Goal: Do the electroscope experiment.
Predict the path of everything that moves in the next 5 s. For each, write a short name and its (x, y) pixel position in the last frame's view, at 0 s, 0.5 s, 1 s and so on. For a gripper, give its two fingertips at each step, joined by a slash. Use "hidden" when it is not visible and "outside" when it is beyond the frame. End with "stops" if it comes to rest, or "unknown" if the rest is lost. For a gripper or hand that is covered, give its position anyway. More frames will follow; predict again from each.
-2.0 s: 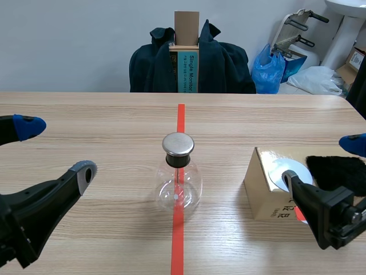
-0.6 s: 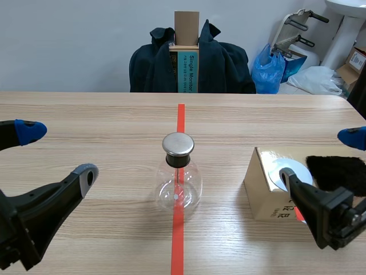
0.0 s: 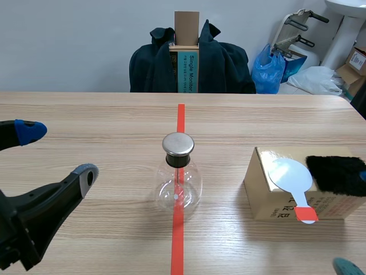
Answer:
white plastic paddle with red tape: (294, 184) (294, 184) (294, 183) (294, 181) (294, 179) (332, 171) hidden hidden hidden (236, 82) (232, 119)
robot's left gripper: (42, 132)/(88, 165) (42, 132)/(88, 165) (42, 132)/(88, 165) (42, 132)/(88, 165) (42, 132)/(88, 165) (42, 132)/(88, 165) (43, 134)/(89, 169) (69, 182)/(69, 182) (105, 199)/(105, 199) (134, 196)/(134, 196) (136, 195)/(136, 195)
robot's right gripper: (342, 261)/outside (322, 228)/(342, 179) (297, 217)/(317, 170) (297, 217)/(313, 177) (307, 198)/(307, 197) (348, 188)/(348, 187) outside outside outside (285, 56)/(286, 55) (239, 144)/(240, 143)

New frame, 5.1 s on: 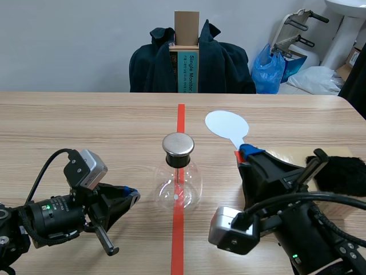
white plastic paddle with red tape: (231, 132) (214, 132) (194, 139) (208, 133) (242, 127) (223, 131) (219, 133) (233, 133) (244, 132) hidden hidden
robot's left gripper: (136, 195)/(136, 195) (136, 195)/(136, 195) (136, 195)/(136, 195) (136, 195)/(136, 195) (136, 195)/(136, 195) (136, 195)/(136, 195) (136, 195)/(136, 195) (136, 195)/(136, 195) (136, 194)/(136, 194) (136, 195)/(136, 195) (126, 202)/(126, 202)
robot's right gripper: (243, 149)/(243, 149) (229, 149)/(229, 149) (213, 158)/(213, 157) (224, 152)/(224, 151) (257, 141)/(257, 141) (238, 146)/(238, 145) (215, 157)/(215, 156) (218, 155)/(218, 154) (271, 146)/(272, 145) outside outside

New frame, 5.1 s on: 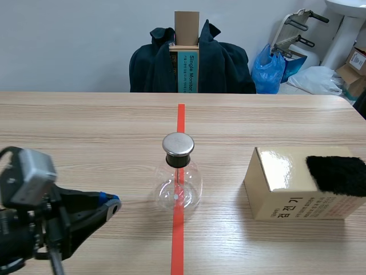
white plastic paddle with red tape: hidden hidden hidden (347, 177) (341, 189) (341, 188) (335, 186) (342, 183) (347, 179) (349, 179) (365, 137)
robot's left gripper: (116, 201)/(116, 201) (72, 166)/(101, 232) (71, 166)/(100, 229) (72, 167)/(101, 231) (72, 167)/(101, 231) (72, 168)/(101, 232) (72, 169)/(101, 235) stops
robot's right gripper: outside outside outside outside outside (364, 214)/(364, 213) outside (355, 207)/(356, 206) (359, 204)/(360, 203) (361, 203)/(362, 202) outside

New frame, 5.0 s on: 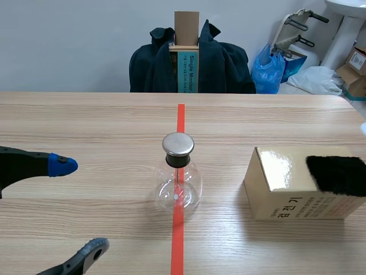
white plastic paddle with red tape: (365, 137) hidden hidden hidden (229, 69) (226, 119) (217, 129) (199, 134) (192, 136) (214, 128) (233, 122)
robot's left gripper: (72, 169)/(101, 235) (73, 176)/(99, 236) (85, 193)/(85, 193) (141, 190)/(141, 190) (141, 185)/(141, 185) stops
robot's right gripper: outside outside outside outside (254, 62)/(255, 61) (235, 140)/(235, 139) (230, 143)/(230, 142) (210, 151)/(210, 150) (201, 155)/(201, 154) (229, 140)/(230, 139) (245, 135)/(245, 134)

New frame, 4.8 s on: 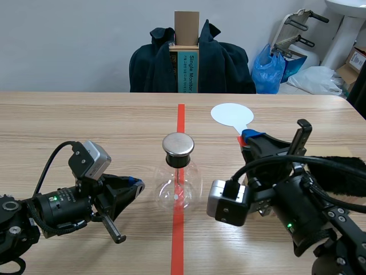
white plastic paddle with red tape: (236, 121) (214, 128) (186, 139) (191, 139) (211, 133) (232, 128) (190, 137) (184, 141) (184, 144) (184, 144) (198, 140)
robot's right gripper: (245, 135)/(245, 134) (224, 142)/(224, 142) (200, 156)/(200, 155) (202, 156)/(202, 155) (237, 144)/(238, 143) (242, 142)/(242, 142) (207, 153)/(207, 153) (201, 157)/(202, 156) stops

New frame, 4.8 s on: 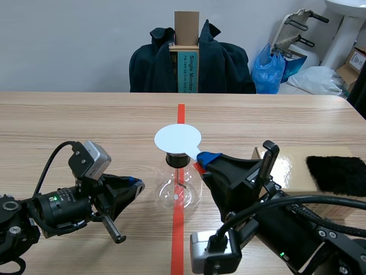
white plastic paddle with red tape: (184, 144) (219, 133) (242, 125) (214, 136) (195, 143) (212, 137) (230, 132) (227, 132) (200, 138) (195, 140) (207, 135)
robot's right gripper: (200, 161)/(200, 160) (224, 148)/(224, 147) (254, 140)/(255, 139) (219, 153)/(219, 152) (206, 161)/(206, 160) (214, 156)/(214, 155) (252, 141)/(252, 141) (234, 147)/(235, 146) (212, 154)/(212, 153) (204, 159)/(204, 158) (212, 155)/(212, 154)

